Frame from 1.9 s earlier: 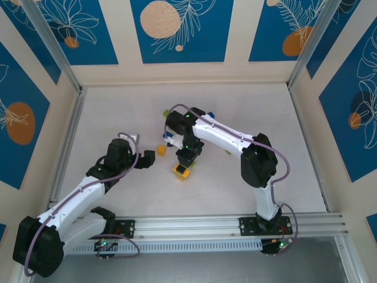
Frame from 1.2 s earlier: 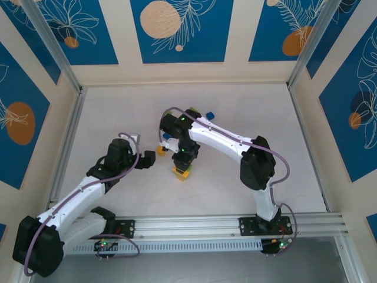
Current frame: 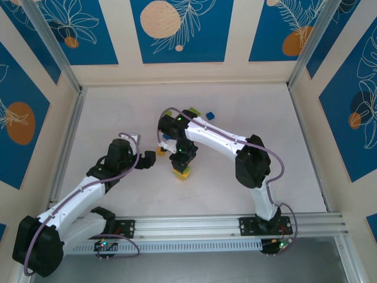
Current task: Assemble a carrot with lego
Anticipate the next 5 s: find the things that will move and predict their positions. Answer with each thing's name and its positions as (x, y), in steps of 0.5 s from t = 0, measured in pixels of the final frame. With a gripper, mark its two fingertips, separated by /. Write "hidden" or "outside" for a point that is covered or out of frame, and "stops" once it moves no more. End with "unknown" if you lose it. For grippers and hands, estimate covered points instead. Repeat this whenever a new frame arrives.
robot's right gripper: (182, 170)/(186, 165) (182, 170)/(186, 166) (181, 171)/(185, 166) (182, 172)/(187, 167) (179, 171)/(184, 166) (178, 171)/(184, 165) (177, 170)/(184, 163) (177, 164)/(185, 156) (180, 158)/(182, 156) (180, 162)/(182, 160) (181, 165)/(183, 163)

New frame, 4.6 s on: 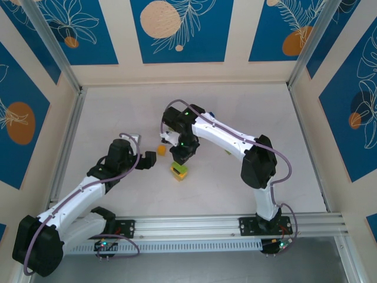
robot's left gripper: (134, 152)/(153, 154) (135, 154)/(154, 156) (137, 160)/(155, 162) stops

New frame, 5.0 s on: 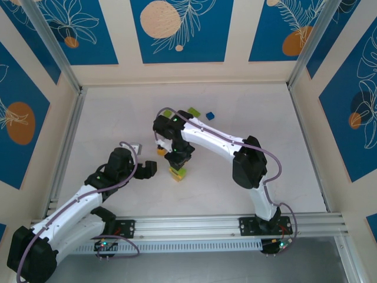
robot's right gripper: (179, 169)/(182, 166) (178, 168)/(181, 165) (175, 165)/(178, 162) (178, 168)/(181, 165) (177, 166)/(180, 163) (177, 166)/(180, 163) (178, 167)/(181, 165) (177, 166)/(180, 163) (176, 162)/(179, 158) (174, 179)/(178, 176) (170, 181)/(173, 178)

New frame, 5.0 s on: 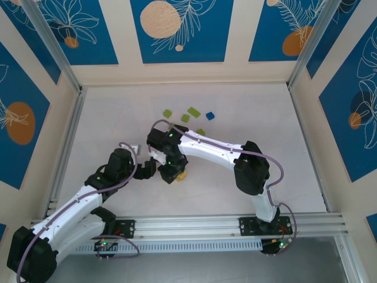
robot's left gripper: (135, 162)/(153, 164) (135, 162)/(153, 164) (135, 162)/(153, 164) (138, 162)/(156, 165) (144, 161)/(160, 167) stops
robot's right gripper: (170, 181)/(174, 178) (174, 181)/(177, 178) (180, 186)/(183, 183) (181, 175)/(191, 165) (216, 153)/(235, 145) (222, 149)/(238, 146) (223, 151)/(235, 149) (224, 151)/(232, 150) (223, 152)/(231, 151) stops

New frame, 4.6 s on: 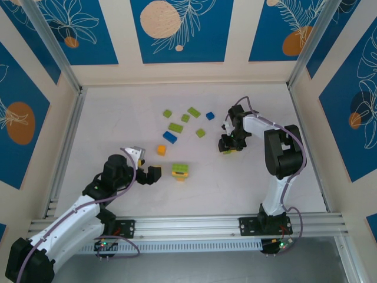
small green square lego brick: (227, 150) (225, 150) (223, 149) (221, 149) (218, 149) (215, 148) (213, 148) (212, 149) (209, 149) (205, 150) (196, 160)
robot's left gripper: (145, 161)/(161, 167) (145, 161)/(161, 167) (158, 164)/(171, 175) (167, 168)/(178, 184) (177, 163)/(187, 180) (177, 163)/(186, 179) (179, 165)/(186, 179) (180, 166)/(186, 179) (179, 164)/(184, 175) (181, 167)/(184, 173) (182, 168)/(184, 174)
robot's right gripper: (222, 151)/(230, 151) (223, 151)/(229, 150) (219, 151)/(225, 150) (218, 151)/(224, 150) (215, 151)/(222, 150) (211, 150)/(217, 149) (210, 149)/(216, 148) (210, 150)/(216, 149) (205, 149)/(211, 148) (203, 150)/(209, 148) (193, 161)/(199, 159)

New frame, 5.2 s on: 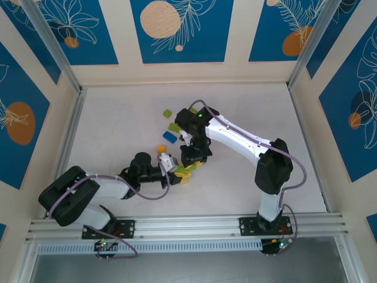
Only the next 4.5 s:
robot's left gripper: (183, 168)/(185, 174) (184, 168)/(185, 174) (184, 168)/(186, 174) (184, 168)/(186, 174) (184, 168)/(186, 174) (185, 168)/(186, 174) (185, 167)/(187, 173) (183, 164)/(187, 179) (181, 160)/(188, 179) (180, 159)/(187, 178)
robot's right gripper: (189, 167)/(195, 165) (187, 167)/(193, 166) (187, 168)/(193, 166) (188, 169)/(194, 168) (189, 170)/(195, 169) (187, 170)/(201, 167) (186, 167)/(202, 163) (201, 163)/(210, 161) (200, 174)/(207, 173) (197, 172)/(204, 171)

